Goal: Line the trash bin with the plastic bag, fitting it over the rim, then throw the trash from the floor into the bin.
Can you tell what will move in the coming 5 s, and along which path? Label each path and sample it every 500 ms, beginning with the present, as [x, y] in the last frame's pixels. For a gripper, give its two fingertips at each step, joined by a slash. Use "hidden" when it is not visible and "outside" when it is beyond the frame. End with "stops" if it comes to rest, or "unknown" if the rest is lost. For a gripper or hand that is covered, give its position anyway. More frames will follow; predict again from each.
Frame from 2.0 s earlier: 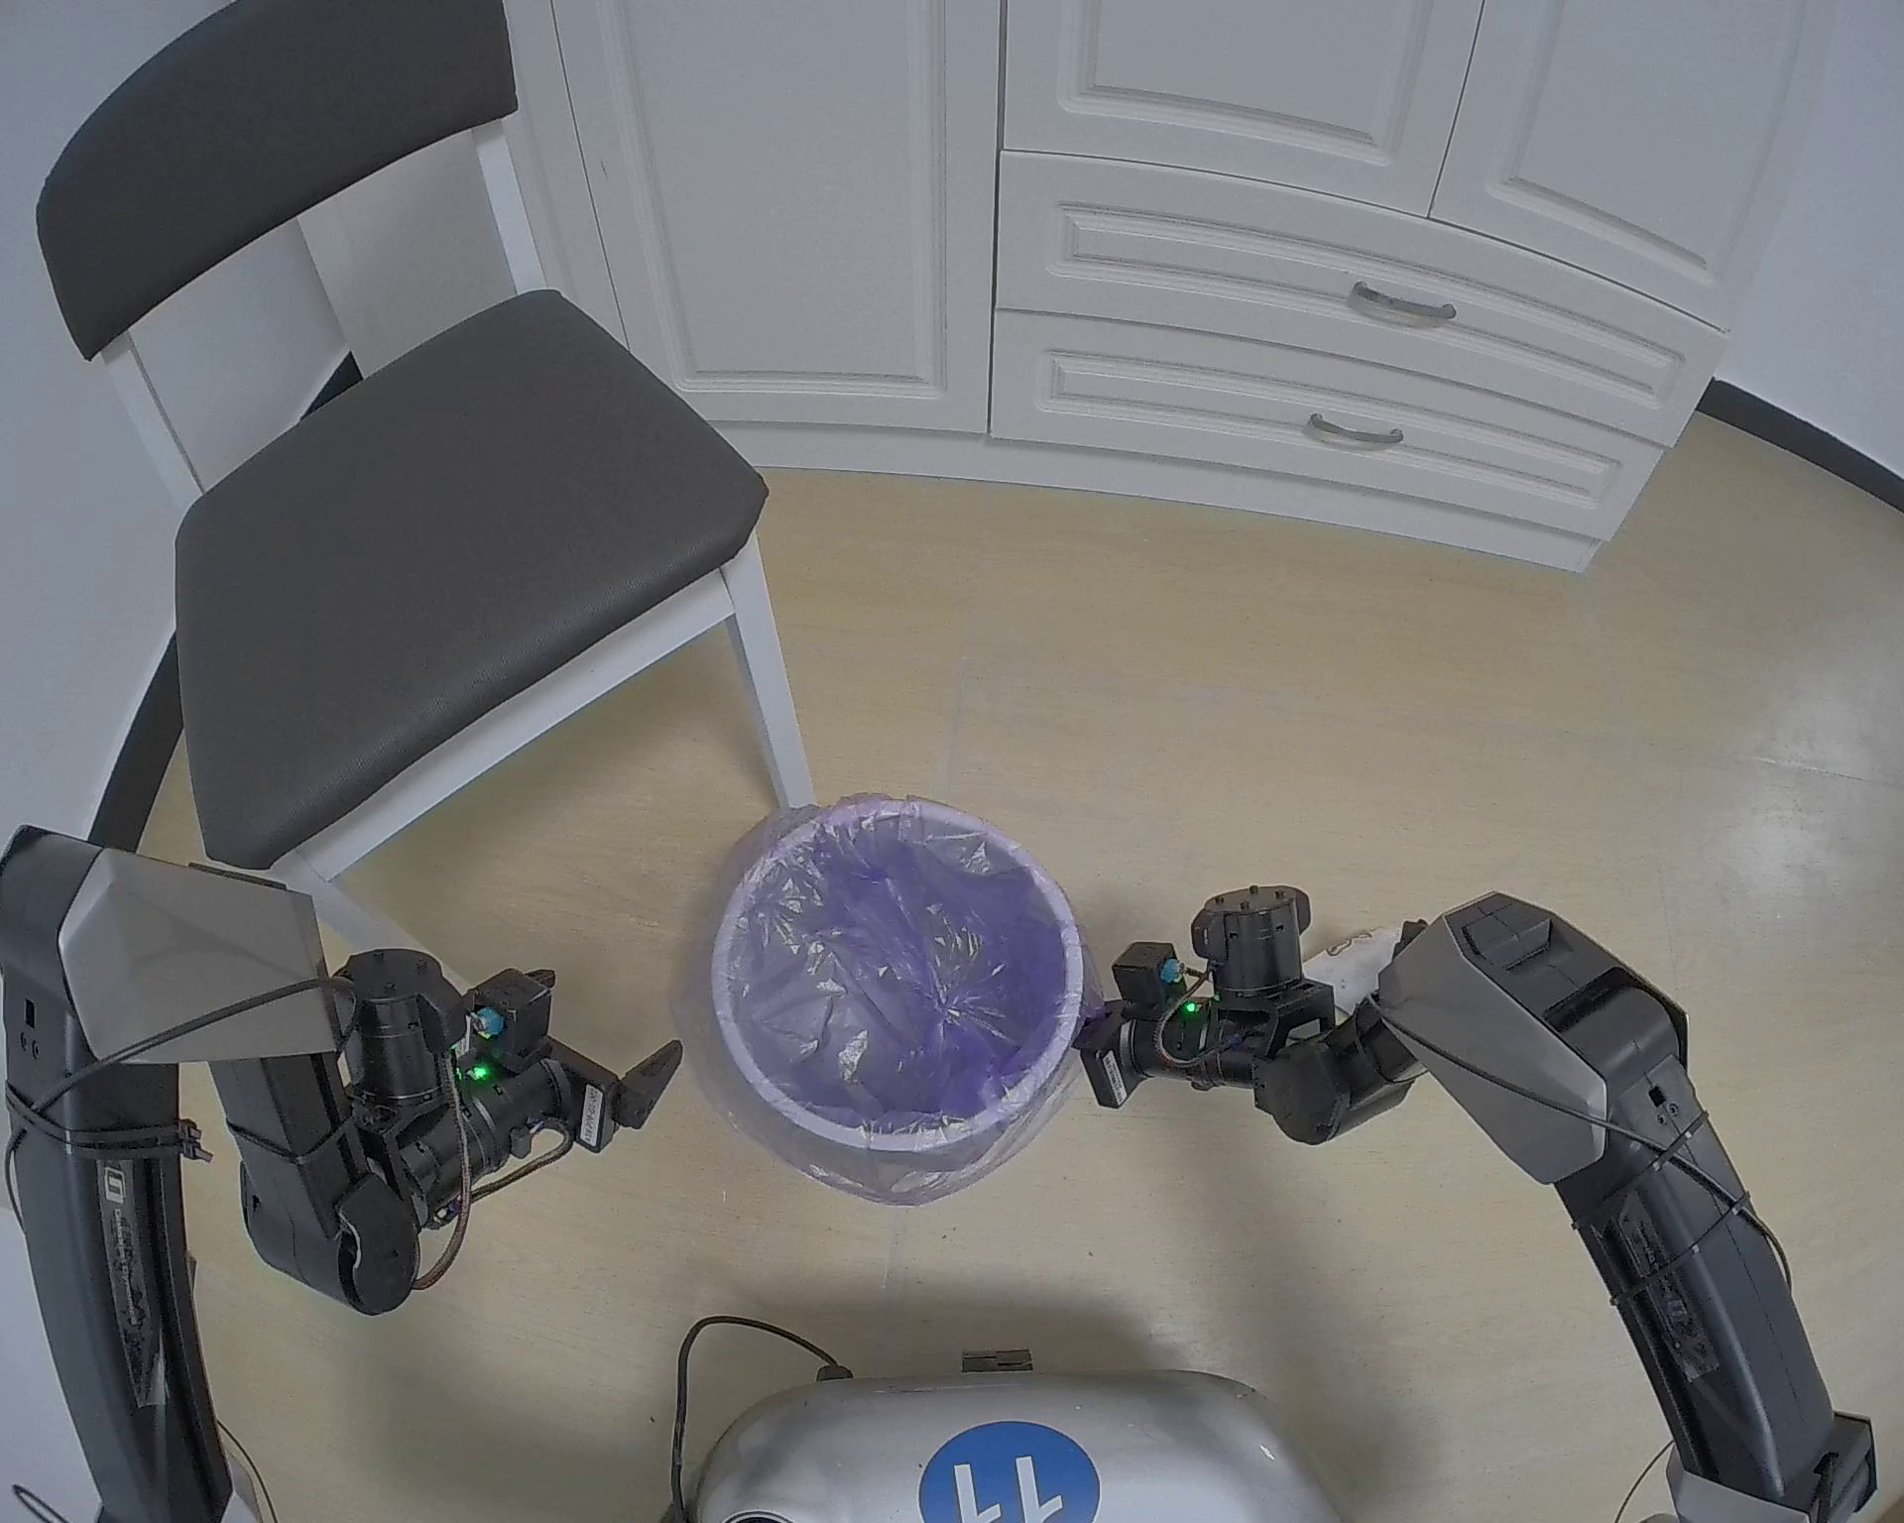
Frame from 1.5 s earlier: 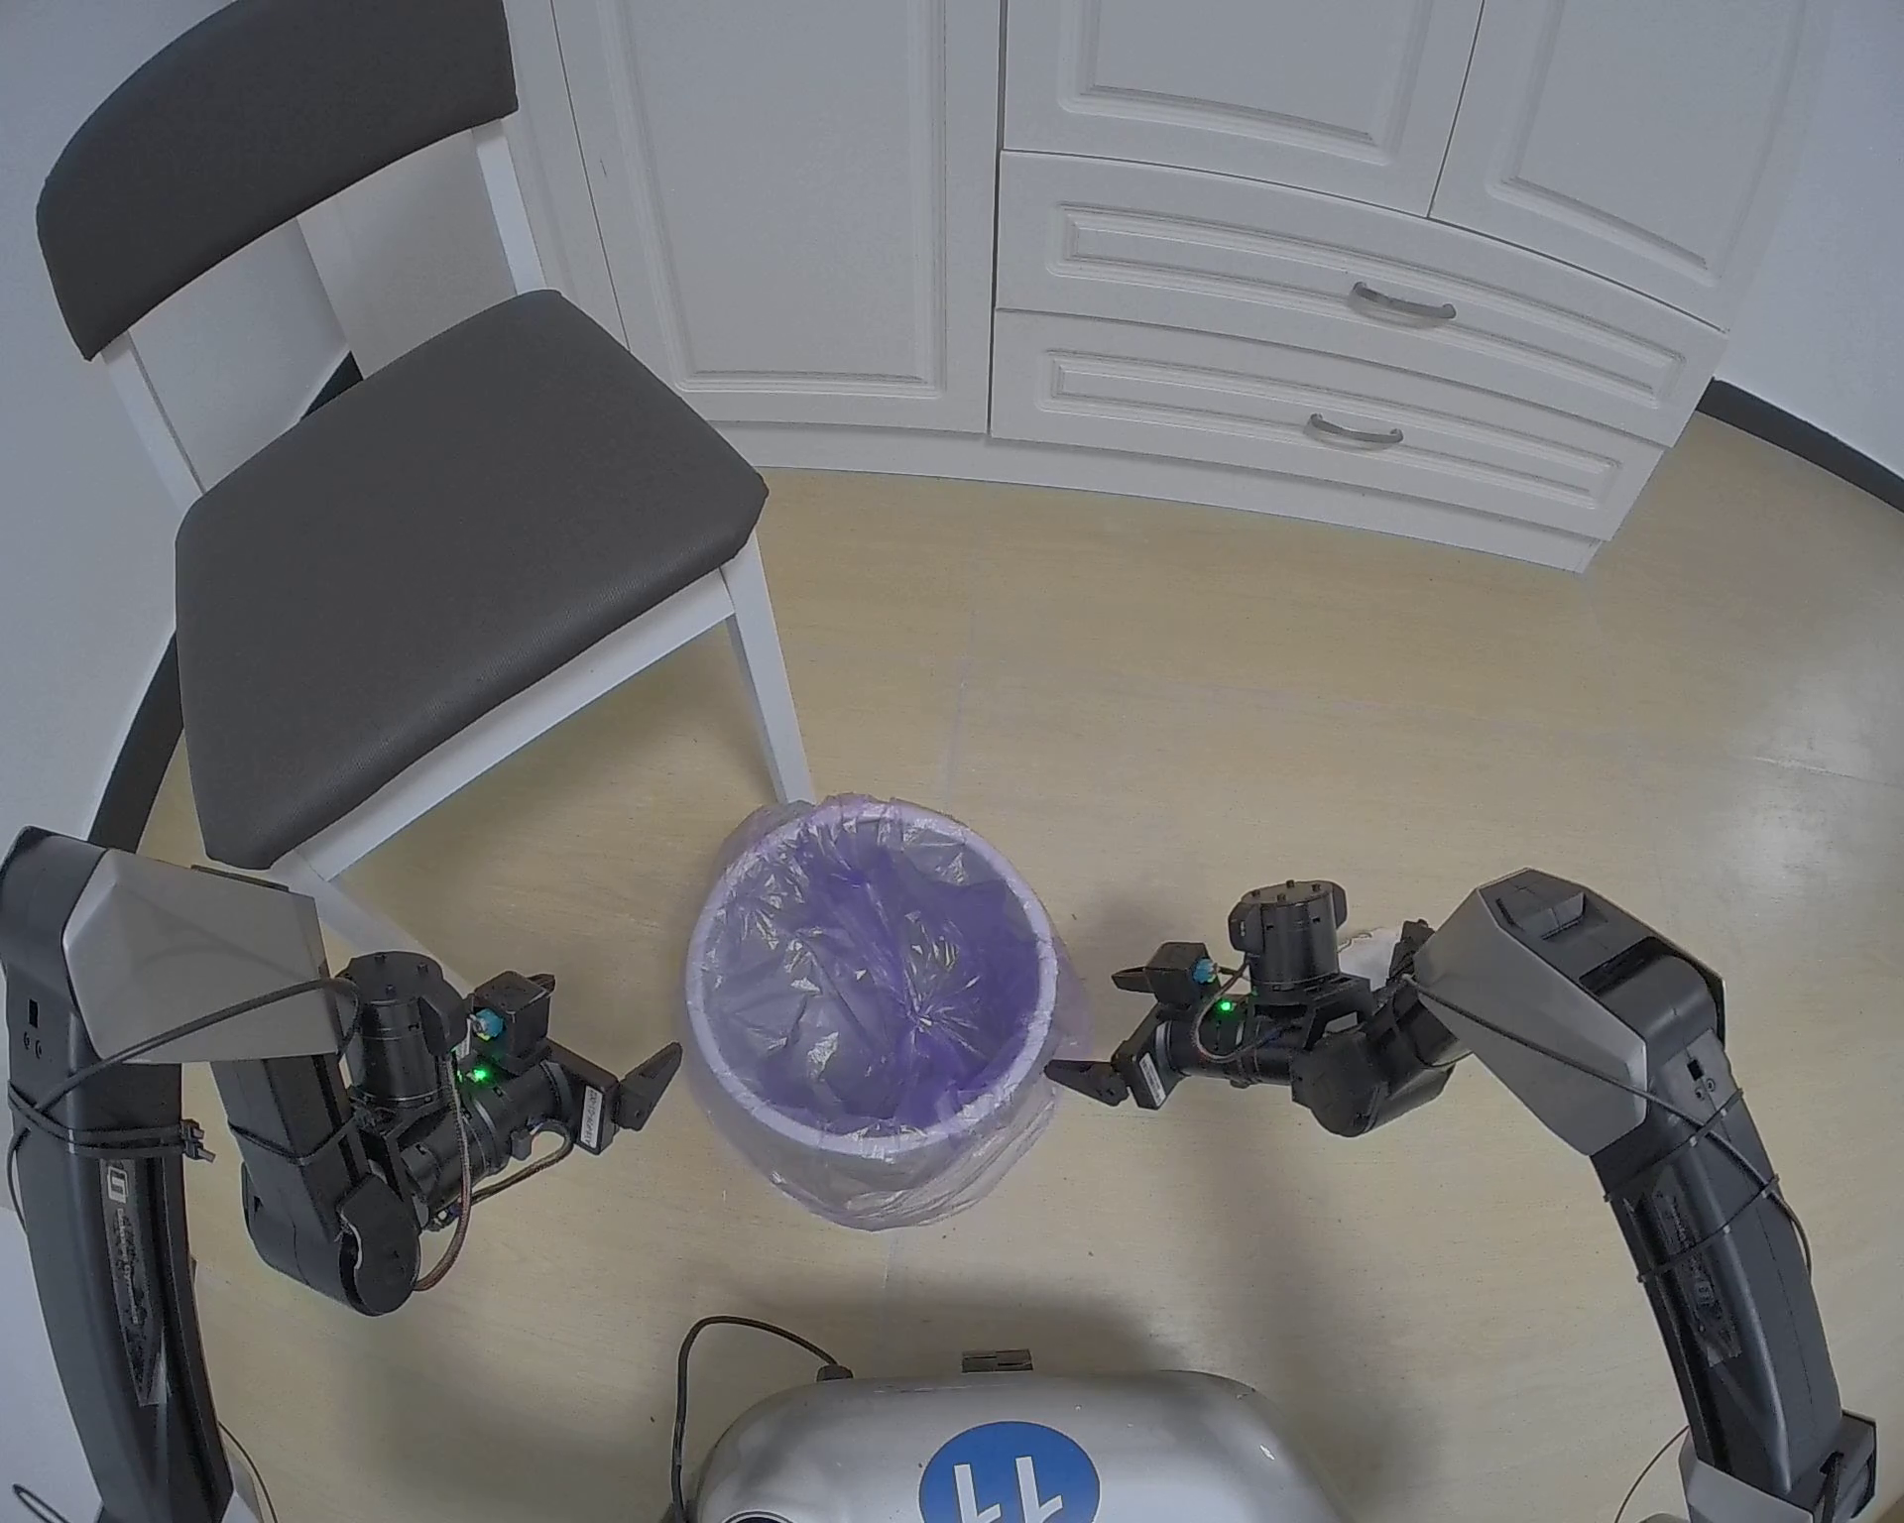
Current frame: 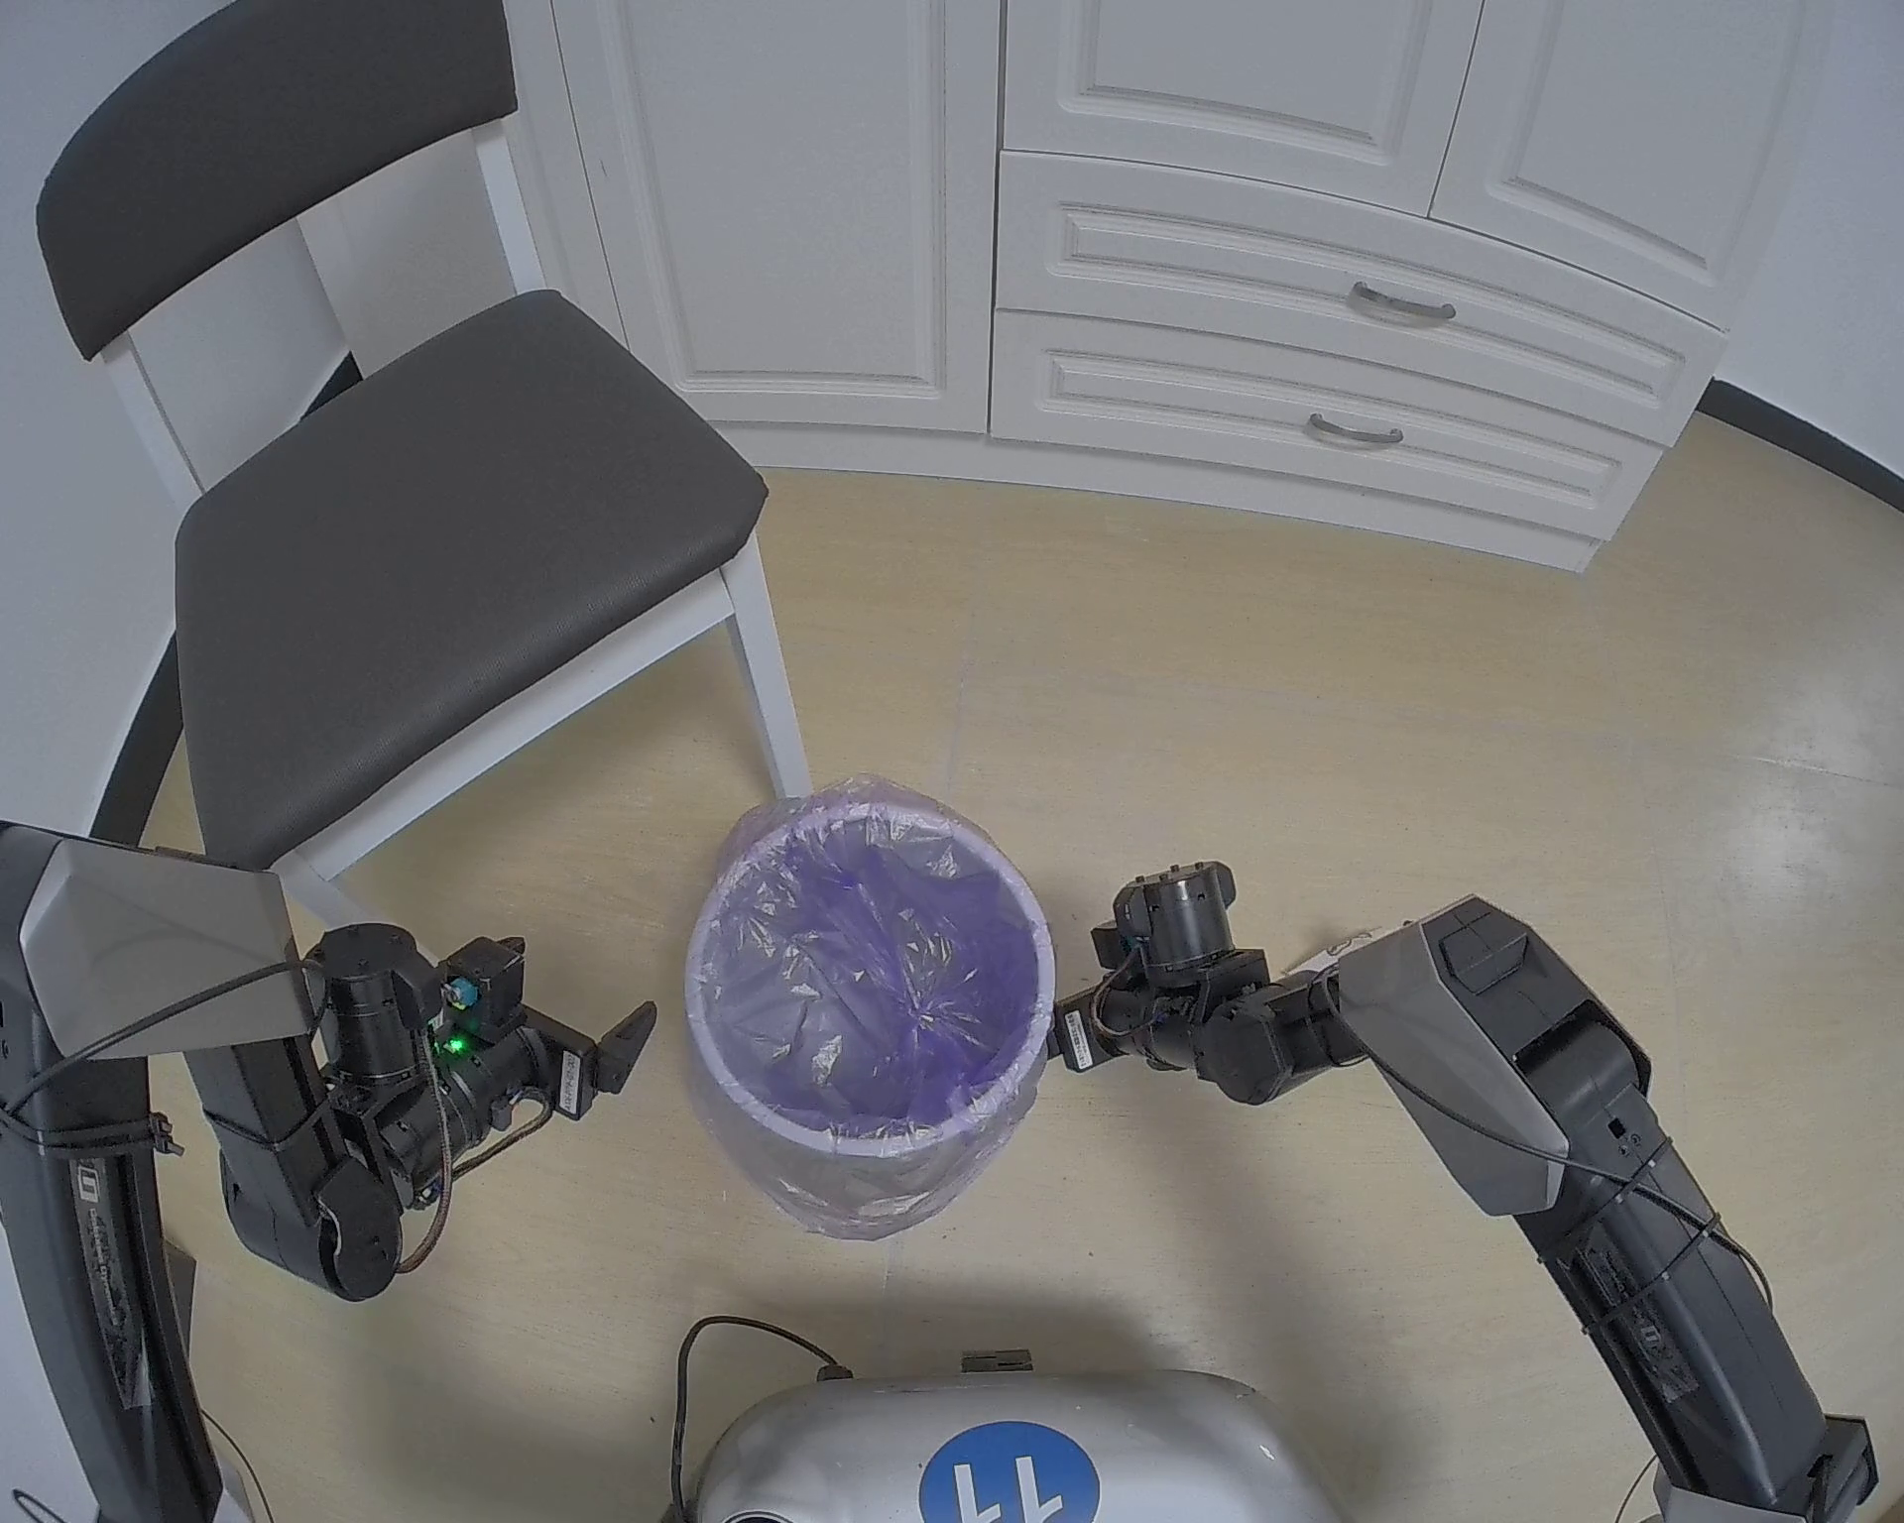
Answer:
robot's left gripper: [519, 949]/[644, 1009] [520, 948]/[649, 1011] [529, 938]/[664, 1009] [479, 873]/[625, 955] [287, 840]/[422, 873] [154, 726]/[278, 726] [141, 720]/[263, 718] [140, 725]/[263, 722] stops
robot's right gripper: [1024, 1025]/[1125, 982] [1071, 1023]/[1174, 972] [1244, 1019]/[1350, 954] [1491, 979]/[1610, 956] [1623, 961]/[1751, 938] [1511, 945]/[1630, 953] [1446, 963]/[1546, 988] [1421, 915]/[1505, 957] [1417, 940]/[1496, 981] [1448, 962]/[1468, 972] [1450, 974]/[1455, 975]

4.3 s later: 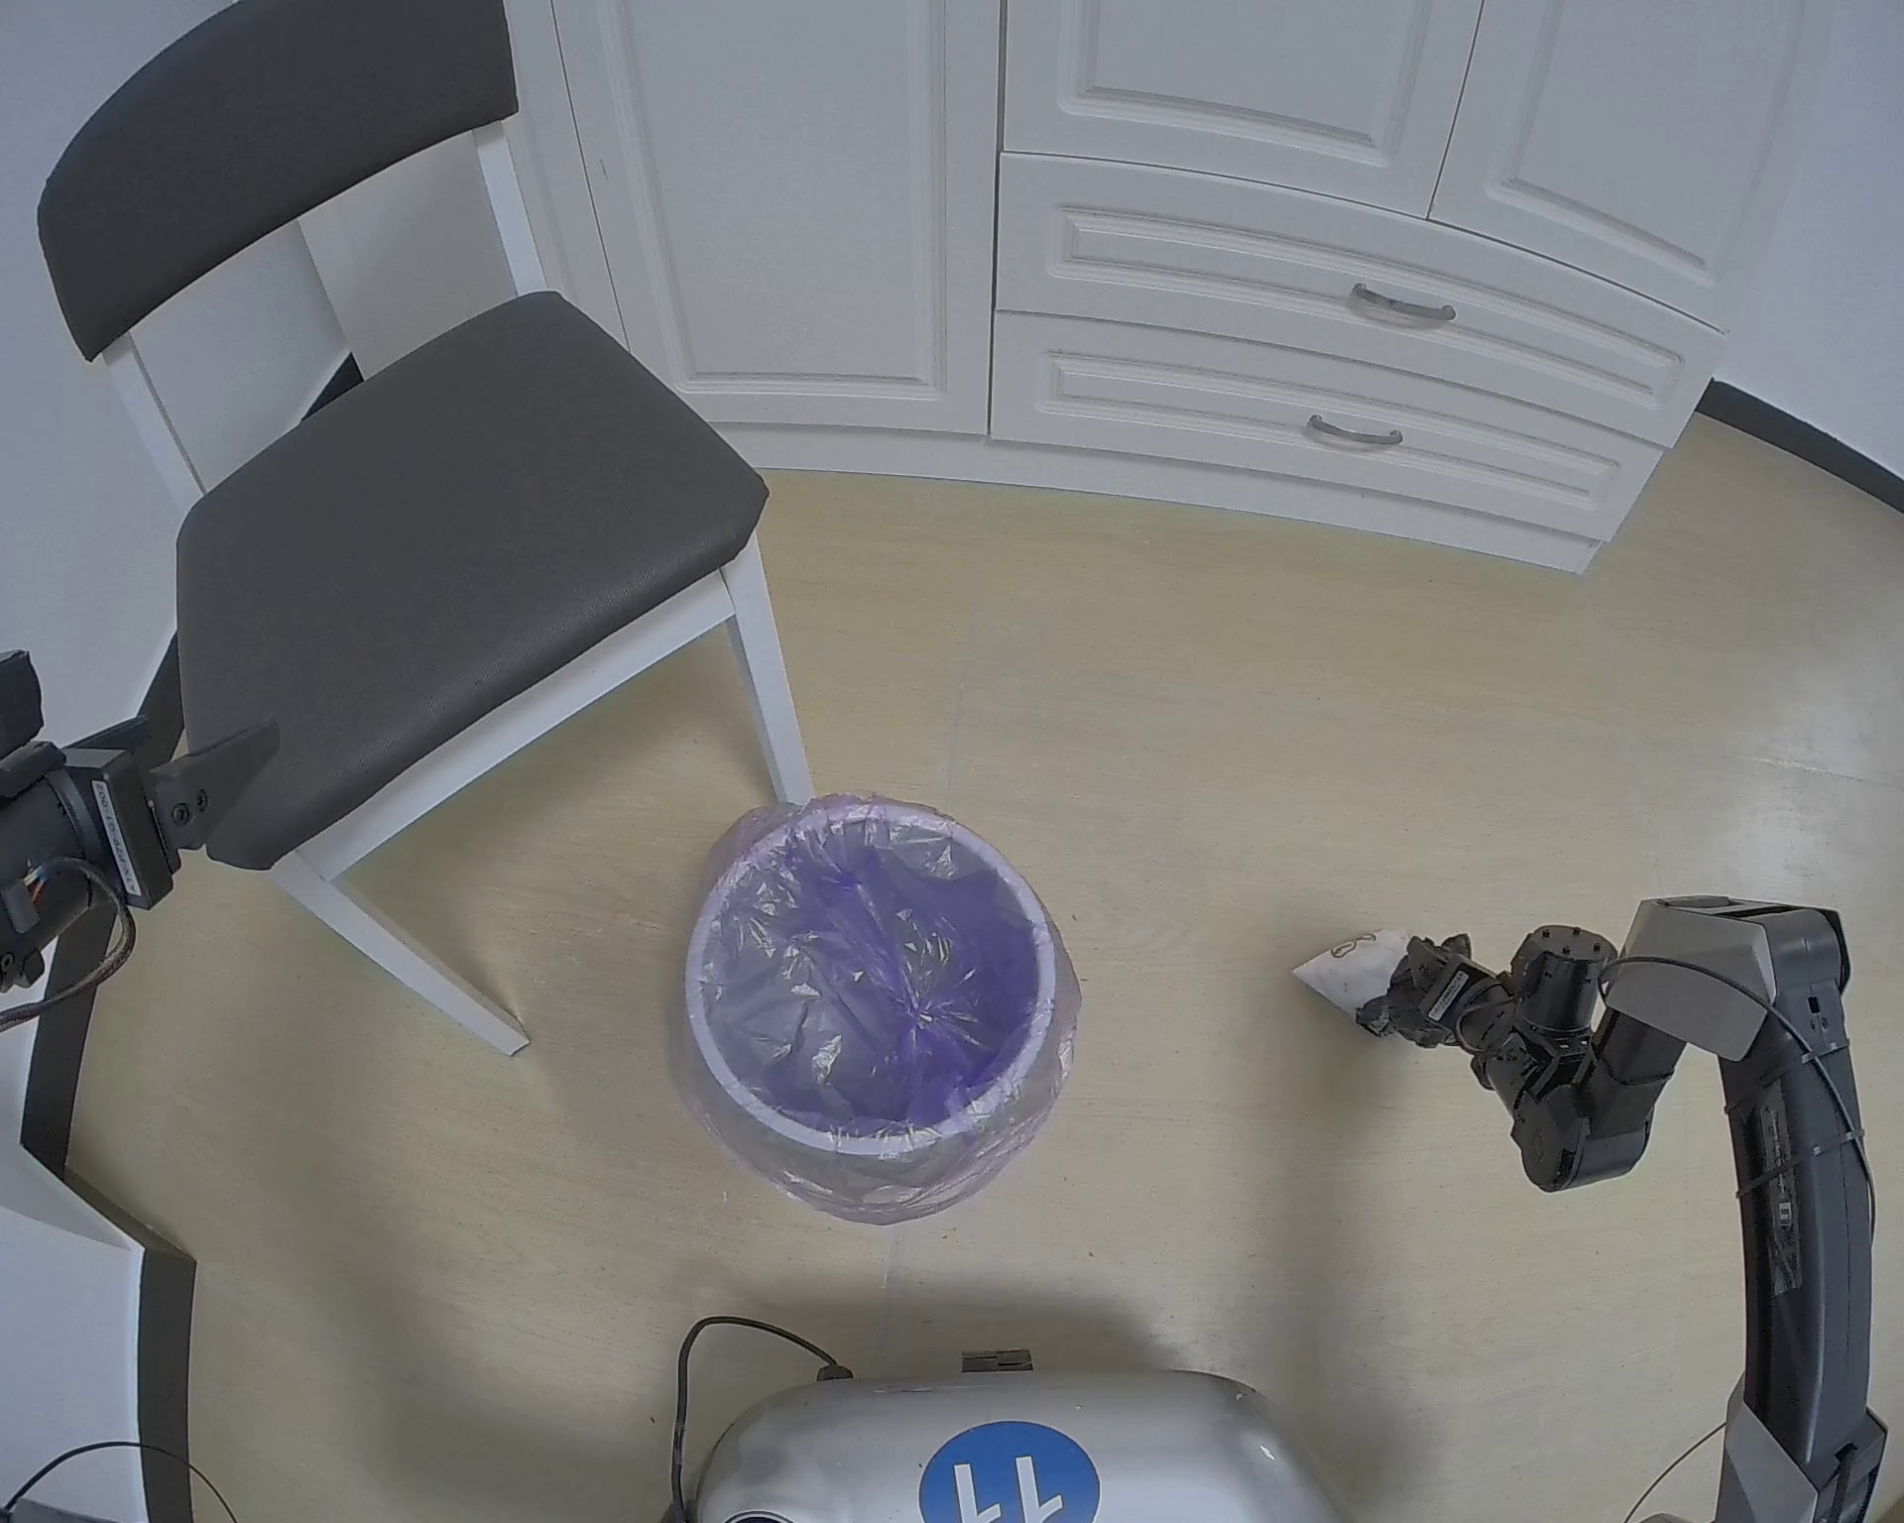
crumpled black plastic: [1428, 991] [1425, 1005] [1427, 1007] [1429, 1005] [1432, 972] [1337, 937] [1094, 901] [983, 915] [961, 963] [943, 935] [925, 942]
white wrapper: [1363, 976] [1380, 967] [1378, 974] [1374, 975] [1356, 957] [1228, 933] [935, 902] [825, 915] [837, 958] [845, 917] [841, 917]
robot's left gripper: [142, 730]/[265, 727] [146, 737]/[269, 739] [120, 722]/[243, 725] [112, 719]/[234, 723] [100, 714]/[221, 718] [70, 690]/[188, 697] [30, 667]/[142, 678] outside/[62, 664] outside/[45, 661] stops
robot's right gripper: [1420, 946]/[1493, 984] [1454, 966]/[1460, 969] [1449, 963]/[1455, 965] [1444, 999]/[1450, 998] [1466, 975]/[1473, 972] [1399, 872]/[1408, 867] [1125, 749]/[1137, 740] [946, 873]/[959, 865] [919, 923]/[930, 922] [945, 825]/[955, 831] [916, 837]/[925, 844]

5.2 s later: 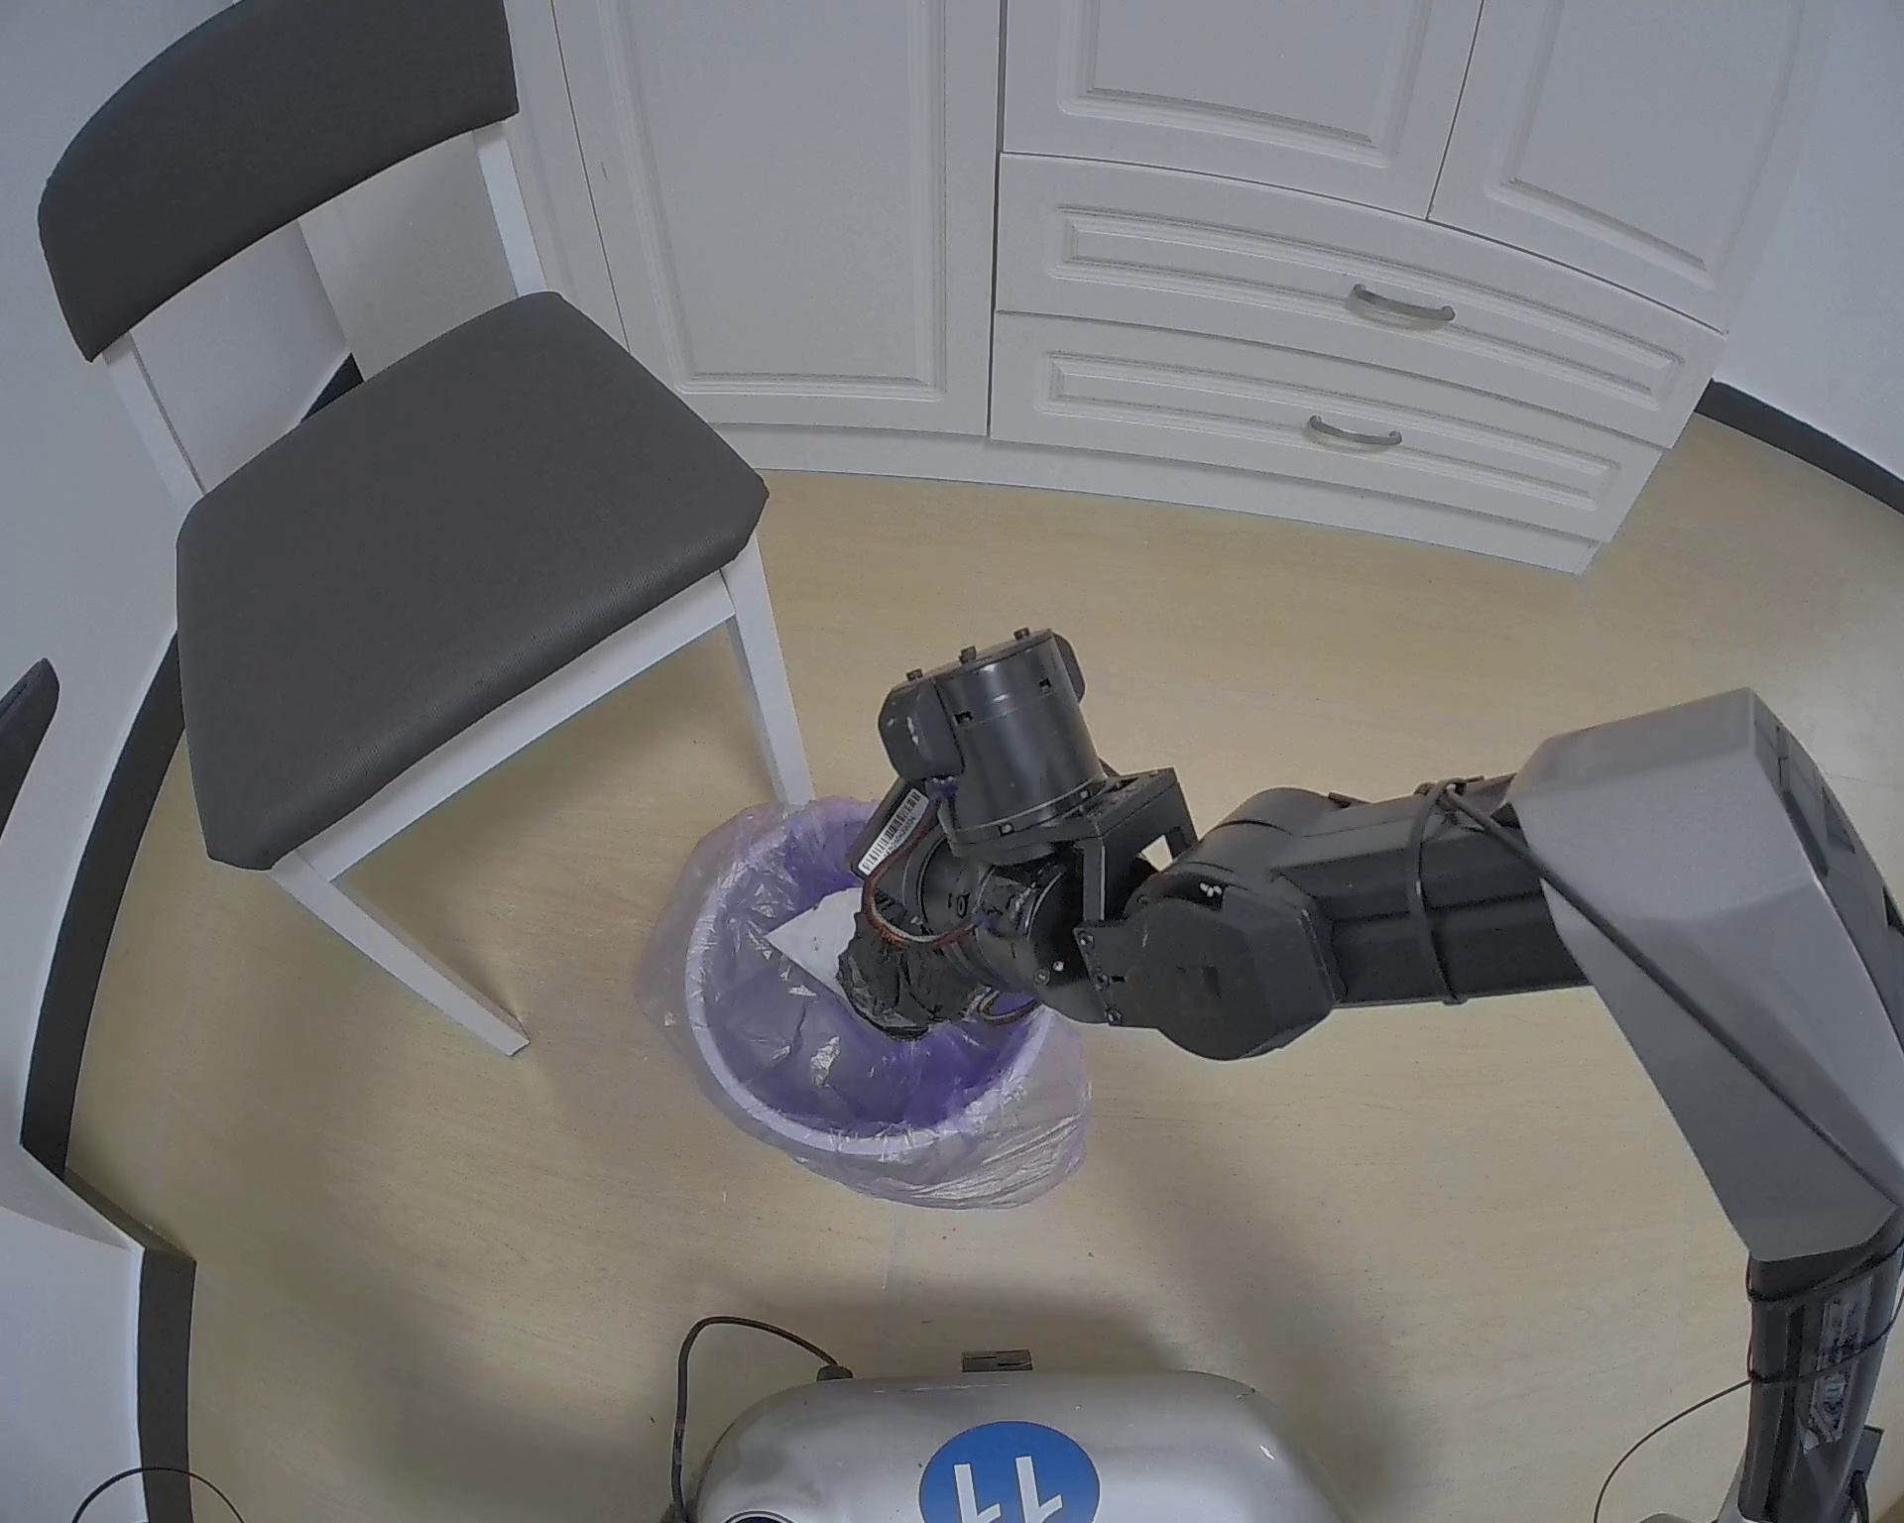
crumpled black plastic: [916, 967] [955, 1038] [928, 1035] [910, 979] [923, 1012] [931, 1032] hidden hidden hidden [890, 1059] [890, 1059]
white wrapper: [836, 943] [878, 1017] [878, 967] [857, 928] [877, 973] [890, 999] hidden hidden hidden [875, 996] [875, 996]
robot's left gripper: outside/[42, 669] outside/[42, 670] outside/[42, 671] outside/[43, 673] outside/[43, 673] outside/[45, 678] outside/[49, 684] outside/[55, 694] outside/[55, 695] outside/[78, 718] [50, 706]/[178, 793]
robot's right gripper: [916, 861]/[925, 867] [964, 954]/[973, 959] [921, 951]/[929, 956] [894, 880]/[900, 887] [882, 870]/[890, 876] [929, 972]/[938, 976] [887, 943]/[895, 948] [876, 918]/[882, 924] [820, 866]/[927, 954] [835, 796]/[968, 880] [924, 857]/[1090, 860]

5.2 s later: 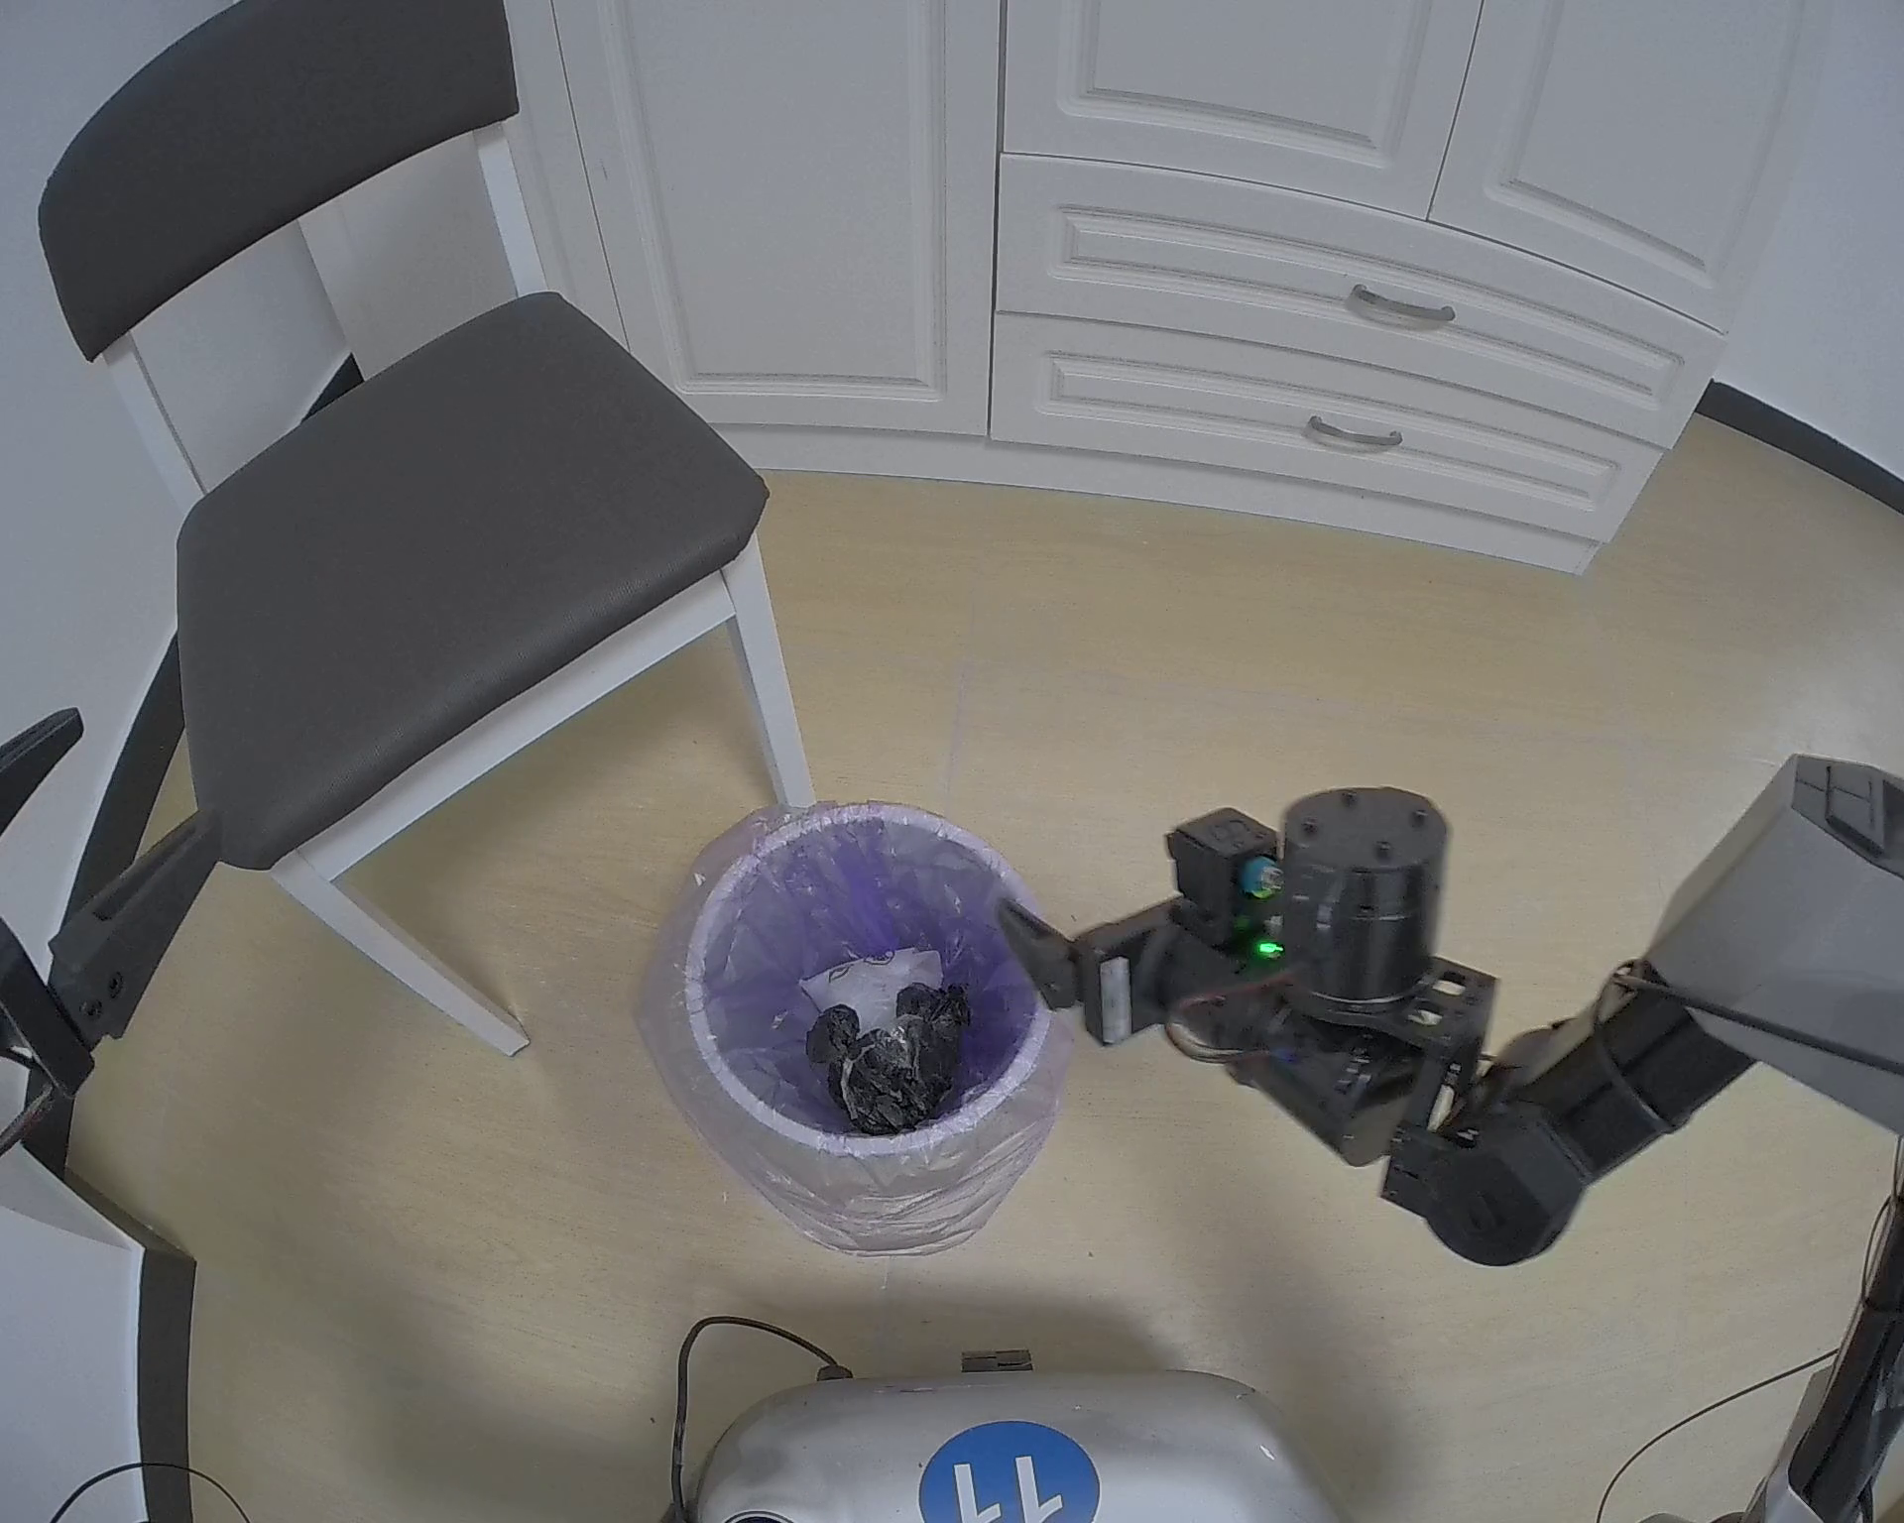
robot's left gripper: [76, 723]/[207, 813] [154, 746]/[293, 808] [209, 769]/[346, 821] [217, 611]/[354, 643] [120, 563]/[244, 543] outside/[85, 655] outside outside outside/[69, 1315] [85, 1254]/[225, 1355] [84, 1261]/[222, 1348]
robot's right gripper: [1014, 910]/[1173, 850] [1344, 987]/[1452, 860] [1422, 933]/[1527, 831] [1523, 895]/[1636, 839] [1732, 708]/[1841, 724] outside outside outside [1851, 1228]/outside [1774, 1299]/[1880, 1207] [1767, 1304]/[1876, 1214]

